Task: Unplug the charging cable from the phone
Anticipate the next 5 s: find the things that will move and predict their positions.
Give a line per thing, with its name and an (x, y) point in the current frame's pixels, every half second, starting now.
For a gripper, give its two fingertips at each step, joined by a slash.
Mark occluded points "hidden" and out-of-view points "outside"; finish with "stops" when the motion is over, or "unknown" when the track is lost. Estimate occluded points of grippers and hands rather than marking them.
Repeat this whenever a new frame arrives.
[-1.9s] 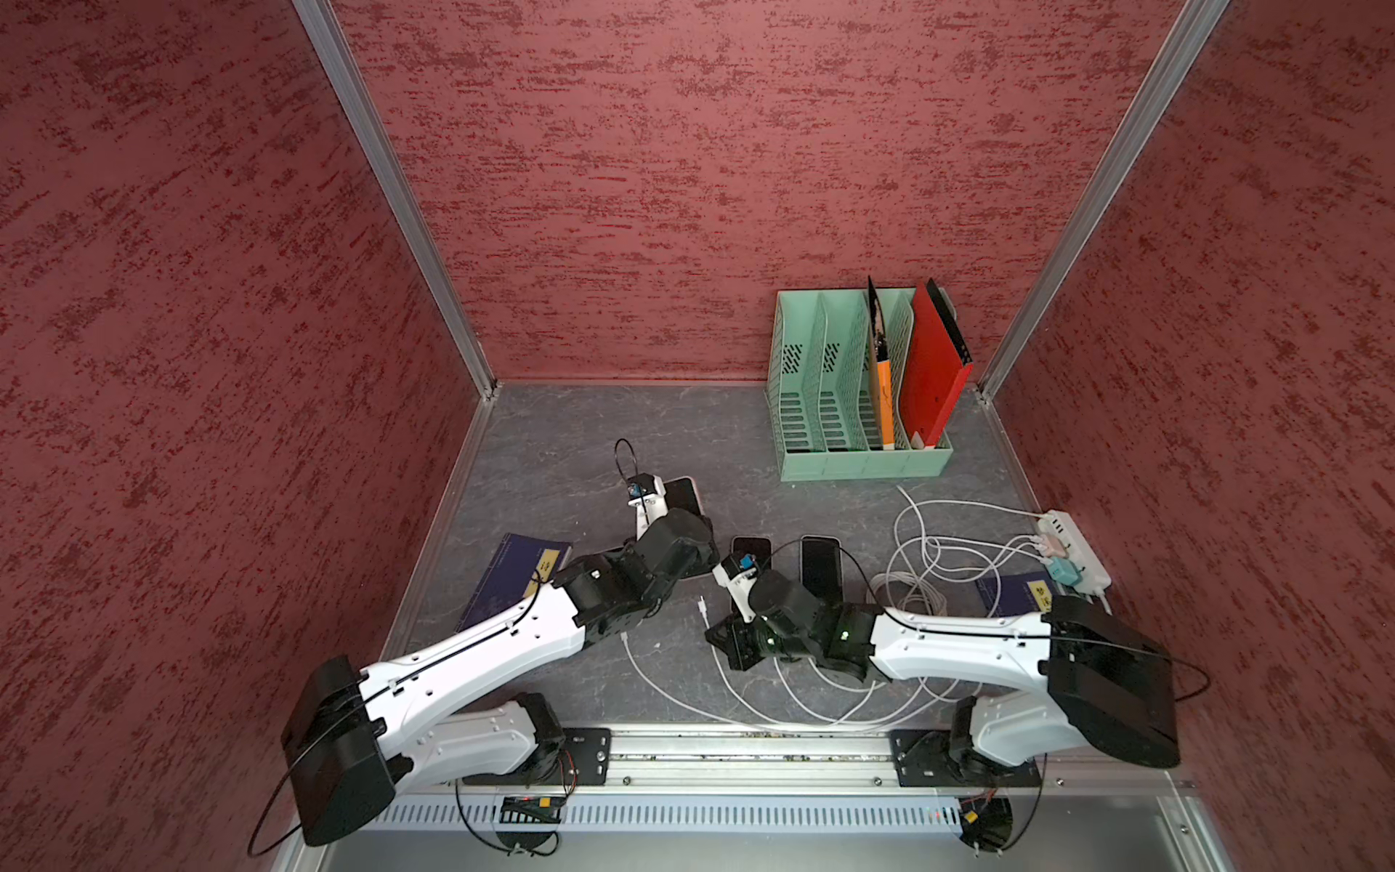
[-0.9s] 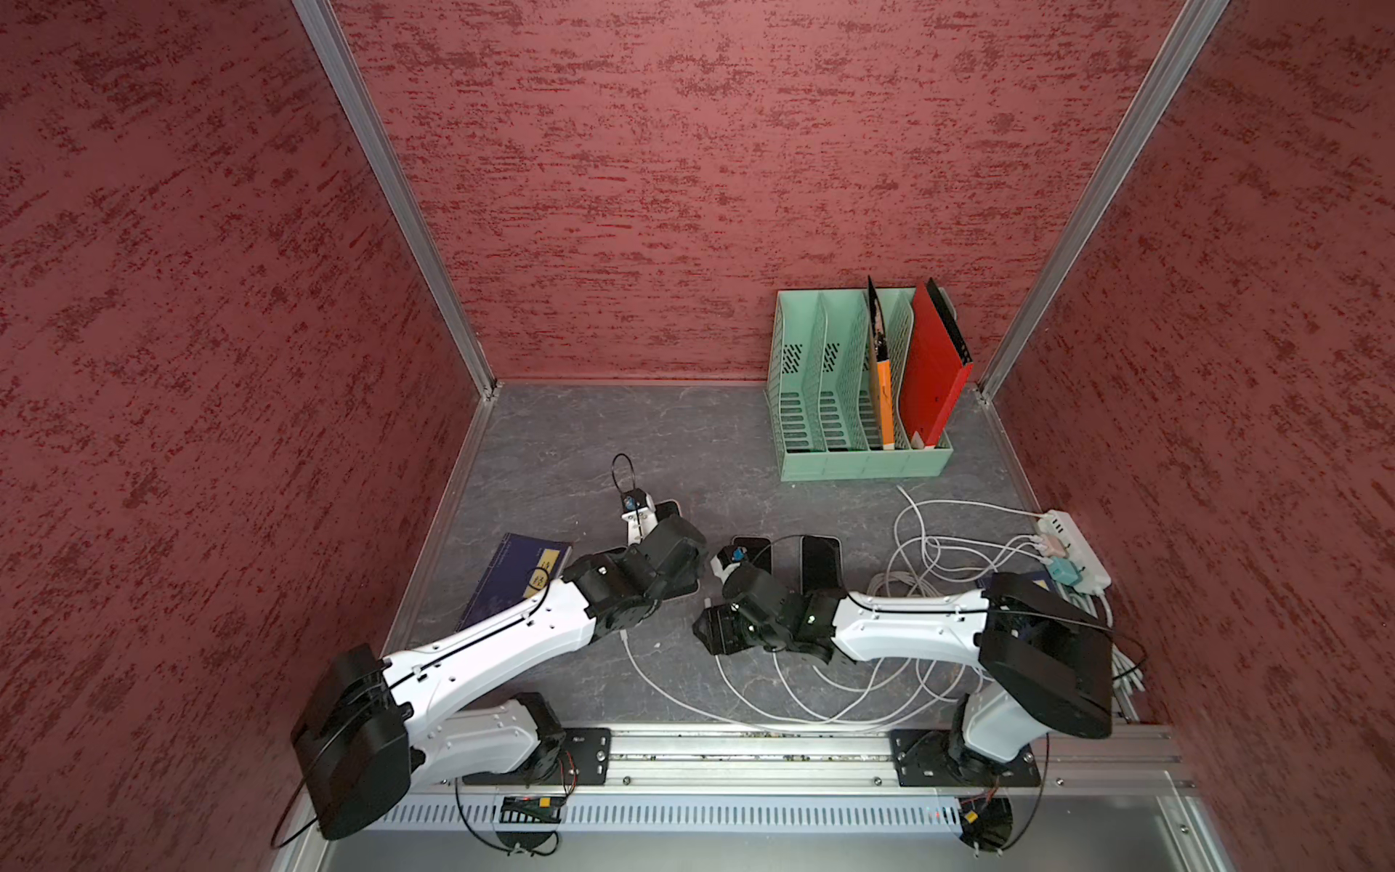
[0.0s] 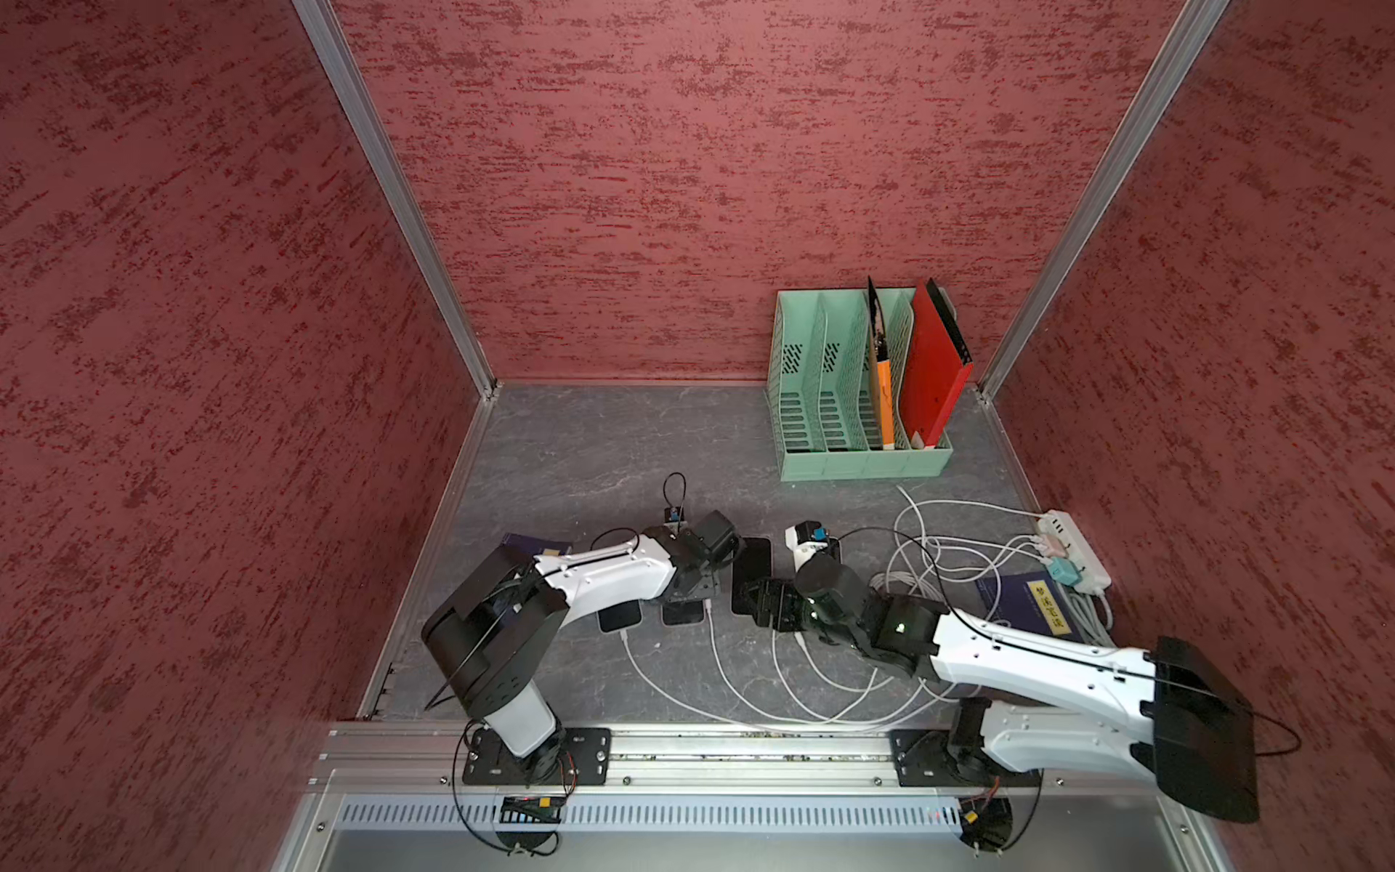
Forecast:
robot's left gripper: (661, 587)/(704, 581) (666, 587)/(709, 582) (667, 588)/(711, 583) (654, 565)/(709, 557) (576, 575)/(629, 548) (592, 603)/(644, 580) (592, 608)/(645, 587) (594, 610)/(644, 593) (598, 607)/(640, 593) (599, 607)/(640, 593) (605, 597)/(646, 583)
robot's right gripper: (743, 590)/(782, 590) (755, 583)/(794, 584) (760, 578)/(800, 580) (757, 579)/(803, 579) (774, 563)/(827, 568) (760, 569)/(809, 574) (755, 571)/(802, 575) (751, 572)/(797, 576) (751, 575)/(798, 578) (745, 580)/(789, 582) (680, 614)/(724, 606)

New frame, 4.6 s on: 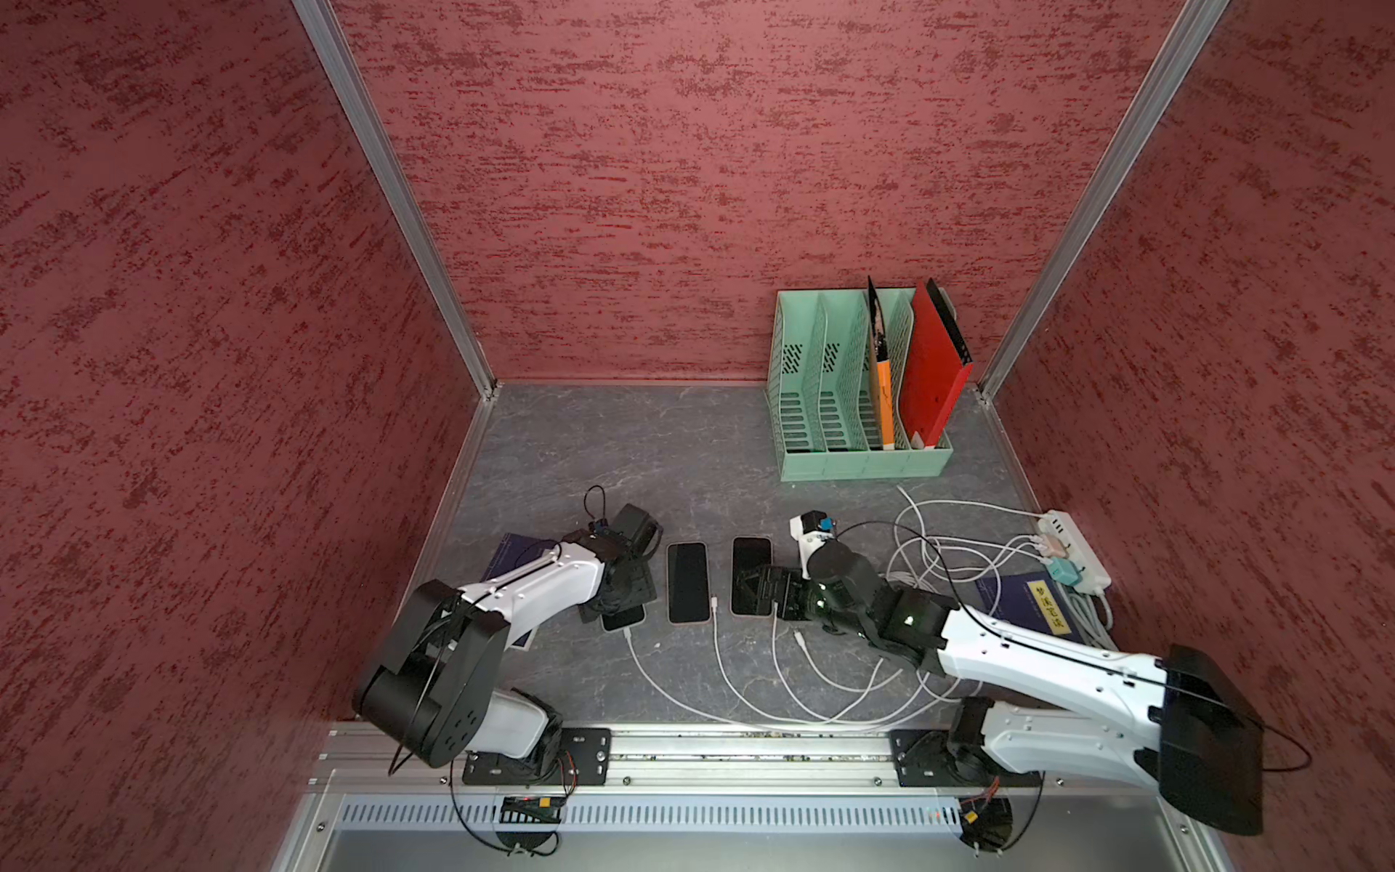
black phone with pale edge: (619, 589) (623, 578) (632, 560) (631, 549) (628, 543) stops
robot's left gripper: (600, 606)/(641, 592) (605, 593)/(647, 579) (612, 576)/(655, 564) (613, 565)/(656, 554) (609, 564)/(652, 551) stops
robot's right gripper: (738, 581)/(782, 583) (667, 614)/(709, 605) (654, 615)/(699, 603) (640, 637)/(679, 619) (640, 636)/(665, 624) (638, 634)/(655, 625) (643, 635)/(654, 629) (638, 636)/(647, 632) stops

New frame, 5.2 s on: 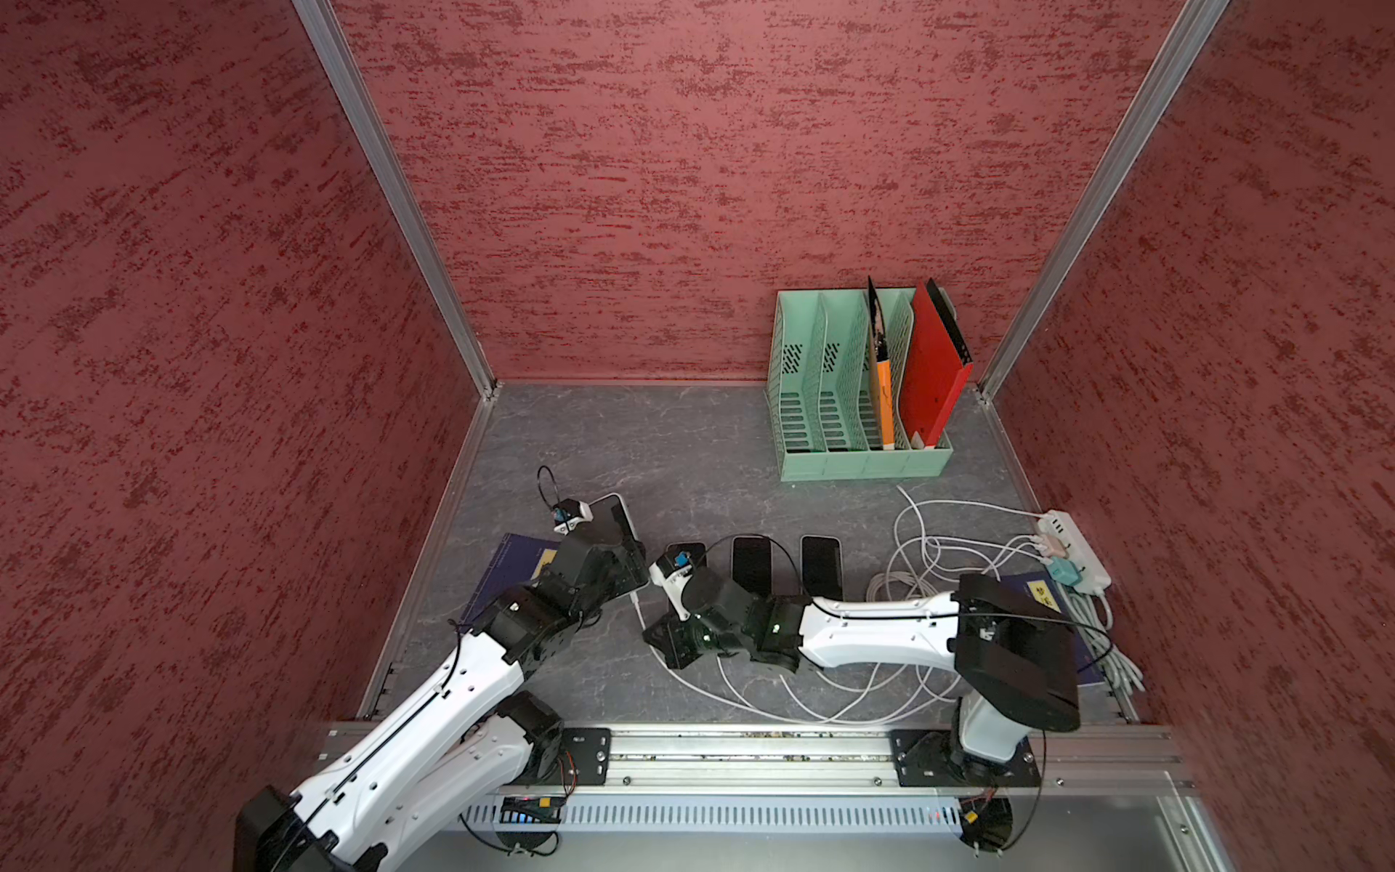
black phone with pale edge: (619, 543) (613, 538) (606, 536) (610, 564) (613, 587) (621, 597) stops
robot's left gripper: (602, 566)/(642, 547) (595, 556)/(634, 535) (589, 560)/(629, 539) (592, 584)/(633, 564) (594, 605)/(636, 589) (602, 614)/(644, 602) (600, 597)/(654, 583) (541, 491)/(600, 466) (477, 530)/(530, 502) (511, 501)/(563, 484) (539, 496)/(591, 490)
robot's right gripper: (644, 636)/(647, 635) (649, 647)/(651, 645) (648, 647)/(651, 646) (646, 650)/(667, 639) (669, 624)/(704, 609) (733, 588)/(771, 585) (782, 565)/(829, 569) (884, 515)/(948, 530) (934, 492)/(994, 519) (955, 511)/(1010, 540) (904, 485)/(956, 495)

